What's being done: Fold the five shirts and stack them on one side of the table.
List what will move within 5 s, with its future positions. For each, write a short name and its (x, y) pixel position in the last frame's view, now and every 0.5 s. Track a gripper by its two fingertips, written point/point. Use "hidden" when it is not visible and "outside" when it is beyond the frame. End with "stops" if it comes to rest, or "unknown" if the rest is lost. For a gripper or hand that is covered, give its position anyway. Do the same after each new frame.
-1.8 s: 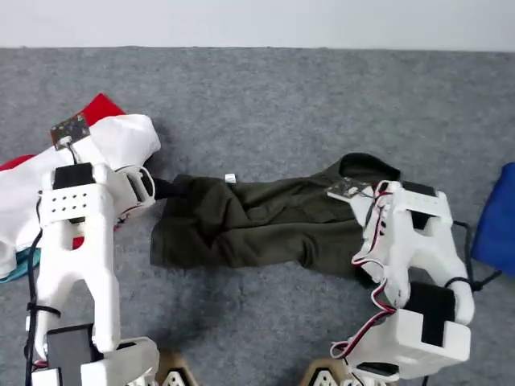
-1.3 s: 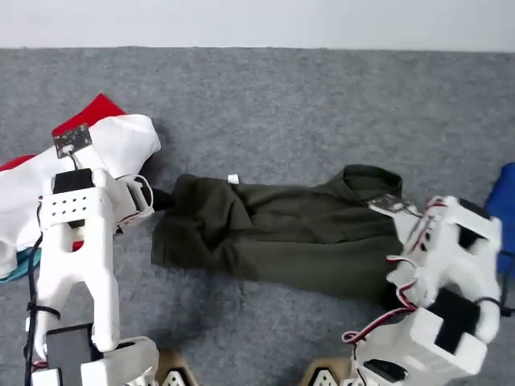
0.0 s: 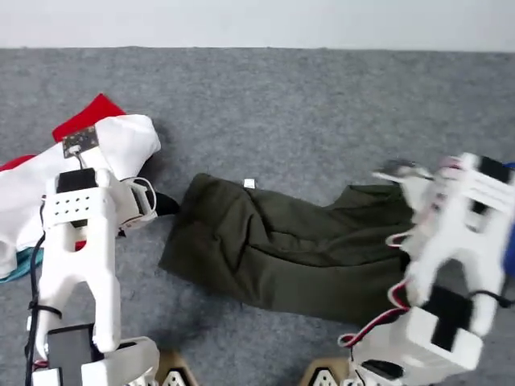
left gripper: (180, 208)/(138, 219) (192, 219)/(173, 223) (196, 223)/(187, 226) (196, 224)/(187, 226) (196, 224)/(187, 226) (196, 224)/(187, 227) (196, 225)/(187, 227) (197, 224)/(184, 226) (199, 217)/(170, 222) (201, 211)/(157, 217) (222, 201)/(173, 207)
right gripper: (402, 272)/(418, 249) (385, 259)/(406, 232) (375, 258)/(396, 229) (374, 253)/(388, 233) (380, 233)/(387, 227) (390, 222)/(397, 217) (381, 231)/(396, 217) (356, 251)/(383, 223) (355, 241)/(385, 218) (354, 231)/(386, 213) (356, 223)/(391, 207)

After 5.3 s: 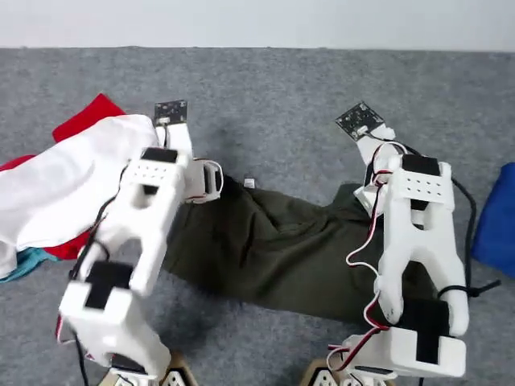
left gripper: (244, 194)/(195, 199) (226, 192)/(193, 195) (209, 189)/(192, 191) (204, 185)/(188, 187) (218, 177)/(181, 183) (233, 170)/(173, 179) (231, 176)/(175, 184) (230, 183)/(177, 190) (229, 190)/(179, 195) stops
right gripper: (359, 219)/(395, 204) (360, 222)/(396, 207) (361, 225)/(396, 209) (365, 224)/(399, 207) (373, 216)/(405, 199) (381, 207)/(410, 191) (385, 210)/(407, 196) (388, 212)/(403, 201) (392, 214)/(400, 206) (388, 236)/(396, 228) (384, 257)/(391, 250)

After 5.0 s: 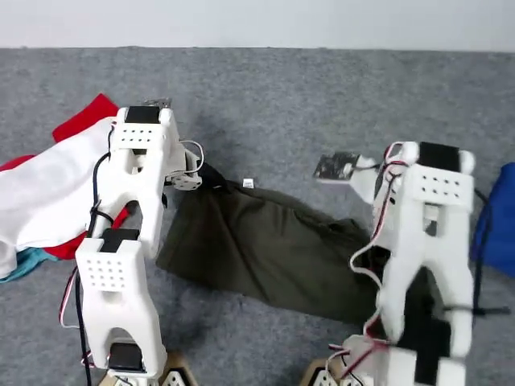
dark green shirt: (299, 254) (296, 256) (293, 257) (292, 257) (292, 257) (291, 257) (292, 258) (303, 262) (329, 268) (341, 270) (340, 271)
left gripper: (229, 190)/(179, 195) (229, 190)/(179, 195) (229, 190)/(179, 195) (223, 192)/(172, 198) (219, 205)/(164, 210) (215, 226)/(170, 224) (201, 232)/(182, 227) (216, 226)/(208, 224) (310, 251)/(303, 250) (364, 254)/(346, 250) (367, 231)/(332, 219)
right gripper: (384, 257)/(391, 250) (351, 251)/(369, 239) (321, 251)/(346, 234) (318, 260)/(346, 240) (358, 258)/(388, 244) (398, 251)/(429, 248) (416, 259)/(445, 257) (420, 265)/(449, 264) (447, 298)/(472, 291) (445, 304)/(471, 295) (415, 286)/(445, 276)

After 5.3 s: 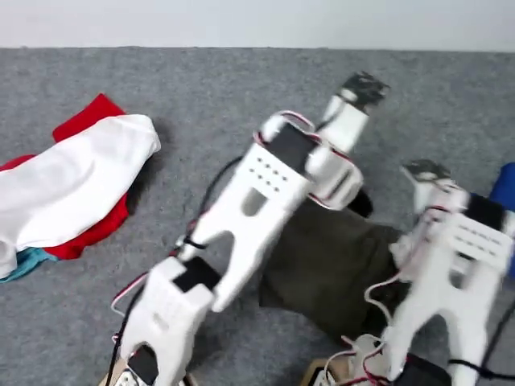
dark green shirt: (340, 271) (340, 271) (340, 271) (340, 271) (340, 271) (338, 270) (337, 270) (338, 270) (348, 268) stops
left gripper: (369, 216)/(323, 201) (311, 250)/(271, 228) (311, 259)/(272, 234) (311, 261)/(273, 236) (311, 261)/(273, 236) (306, 269)/(268, 242) (305, 271)/(267, 244) stops
right gripper: (398, 275)/(430, 265) (389, 254)/(425, 248) (386, 244)/(418, 240) (371, 243)/(403, 235) (376, 247)/(406, 239) (379, 248)/(410, 241) (377, 257)/(401, 250) (391, 256)/(402, 253) (419, 243)/(427, 240) (417, 231)/(442, 231) (406, 240)/(434, 237)

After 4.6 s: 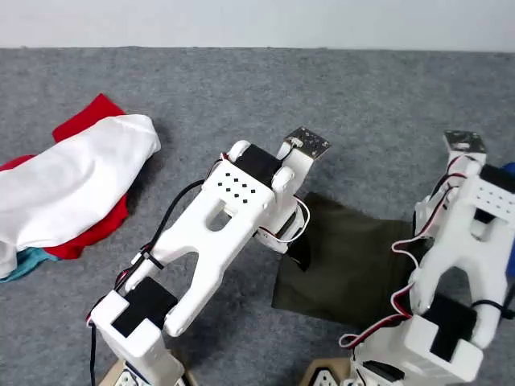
dark green shirt: (351, 267) (350, 266) (348, 266) (350, 258) (407, 229) (497, 203) (510, 211) (512, 220) stops
left gripper: (305, 271)/(267, 244) (303, 275)/(265, 247) (300, 279)/(263, 250) (299, 281)/(262, 253) (299, 281)/(262, 253) (299, 281)/(262, 253) (299, 281)/(262, 253) (298, 275)/(259, 248) (241, 229)/(194, 217) (139, 184)/(83, 191) (92, 210)/(39, 219)
right gripper: (414, 228)/(444, 230) (404, 243)/(431, 239) (394, 257)/(418, 249) (398, 248)/(414, 239) (452, 219)/(457, 215) (512, 214)/(513, 211) outside outside outside (418, 175)/(446, 167) (384, 211)/(410, 190)

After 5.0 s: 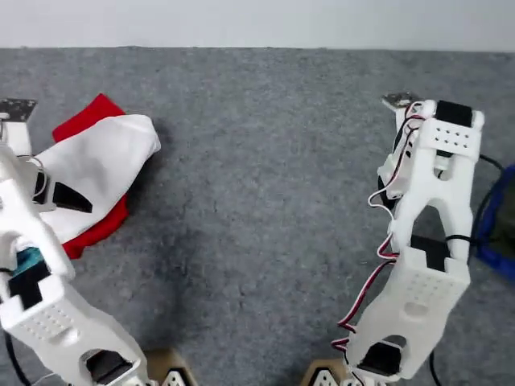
white shirt: (66, 191) (64, 183) (61, 175) (240, 217) (256, 234) (256, 234) (256, 230) (258, 209) (273, 185) (272, 190) (272, 191)
left gripper: (92, 210)/(39, 219) (86, 182)/(56, 187) (80, 154)/(72, 156) (234, 187)/(225, 182) (177, 129)/(110, 153) (128, 179)/(68, 202) (89, 219)/(34, 241) (107, 217)/(50, 236) (191, 218)/(128, 220) (242, 260)/(186, 240) (226, 248)/(167, 233)
right gripper: (384, 211)/(410, 190) (373, 210)/(400, 189) (362, 209)/(389, 188) (363, 209)/(390, 188) (330, 198)/(359, 175) (292, 249)/(308, 229) (266, 277)/(271, 261) (289, 206)/(295, 200) (319, 135)/(329, 128) (321, 169)/(345, 146) (306, 256)/(319, 219)

